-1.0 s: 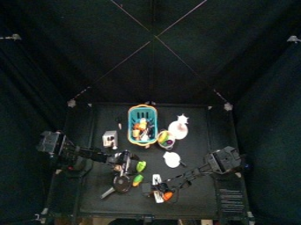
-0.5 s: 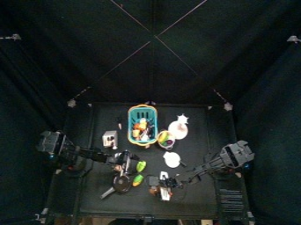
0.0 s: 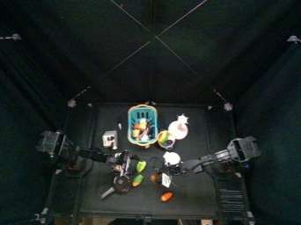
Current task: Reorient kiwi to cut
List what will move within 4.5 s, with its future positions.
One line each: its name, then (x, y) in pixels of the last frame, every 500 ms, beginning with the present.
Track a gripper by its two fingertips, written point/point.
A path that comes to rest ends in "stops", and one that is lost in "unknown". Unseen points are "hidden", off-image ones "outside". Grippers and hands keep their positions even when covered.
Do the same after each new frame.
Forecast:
brown kiwi: (155, 178) (156, 163) (157, 152) (160, 146) (165, 145) (166, 151) (164, 162) (163, 172) stops
robot's right gripper: (154, 182)/(156, 174) (156, 167)/(157, 159) (157, 155)/(159, 146) (156, 148)/(159, 139) (160, 145)/(166, 137) (164, 157)/(171, 154) (159, 170)/(167, 169) (156, 175)/(165, 175) stops

